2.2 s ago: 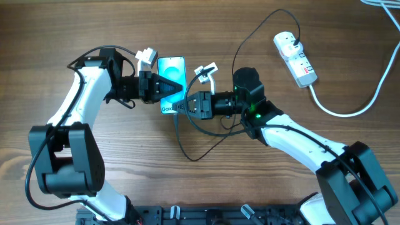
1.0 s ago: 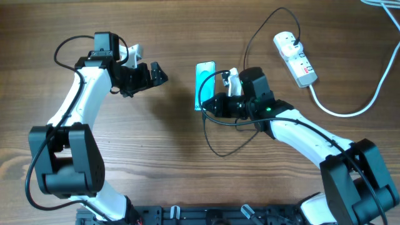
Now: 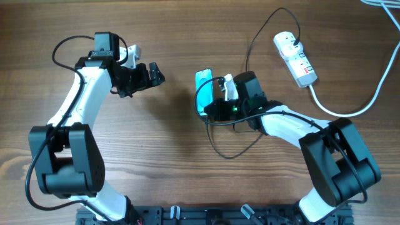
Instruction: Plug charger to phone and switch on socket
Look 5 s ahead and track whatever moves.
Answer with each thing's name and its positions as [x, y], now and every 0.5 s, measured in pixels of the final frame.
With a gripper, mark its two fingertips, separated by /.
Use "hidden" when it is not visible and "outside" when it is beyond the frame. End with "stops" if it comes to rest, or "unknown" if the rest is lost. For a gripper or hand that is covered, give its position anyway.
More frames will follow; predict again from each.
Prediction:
blue-screen smartphone: [204, 92] [199, 94] [198, 94] [197, 94] [193, 97] [195, 97] [196, 96] [196, 96] [194, 98] stops
robot's right gripper: [205, 110]/[206, 110] [202, 111]/[202, 111] [200, 112]/[201, 111] [200, 112]/[201, 111] [197, 113]/[197, 113] [197, 114]/[198, 114] [197, 113]/[198, 113] [197, 113]/[198, 113] [197, 113]/[198, 113] [195, 113]/[200, 113] [192, 112]/[204, 113]

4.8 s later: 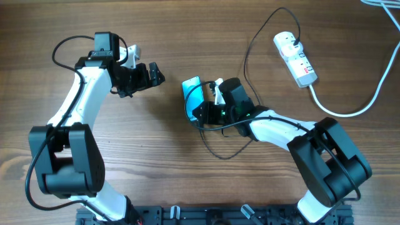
robot's right gripper: [193, 112]/[202, 113] [192, 112]/[206, 113] [190, 110]/[208, 111] [199, 105]/[223, 106] [283, 52]/[314, 58] [306, 53]/[335, 59] [305, 51]/[333, 56] [303, 54]/[330, 61] [301, 56]/[327, 63] [307, 56]/[335, 63] [315, 49]/[345, 57]

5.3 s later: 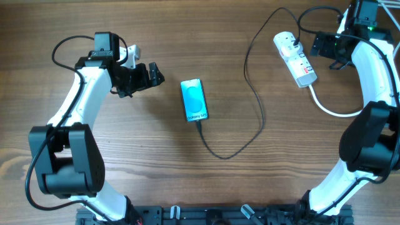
robot's left gripper: [140, 88]/[164, 80] [133, 88]/[159, 80] [107, 68]/[139, 62] [104, 86]/[137, 82] [111, 111]/[138, 104] [113, 123]/[139, 117] [110, 122]/[136, 116] stops

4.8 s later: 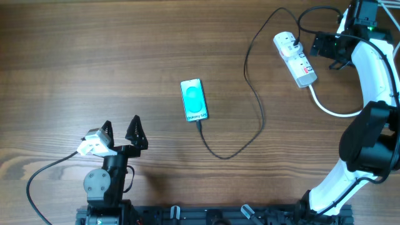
robot's right gripper: [314, 49]/[345, 56] [294, 20]/[331, 22] [273, 53]/[306, 46] [266, 99]/[295, 92] [273, 121]/[302, 119] [276, 124]/[306, 122] [281, 117]/[314, 113] [283, 116]/[318, 112] stops

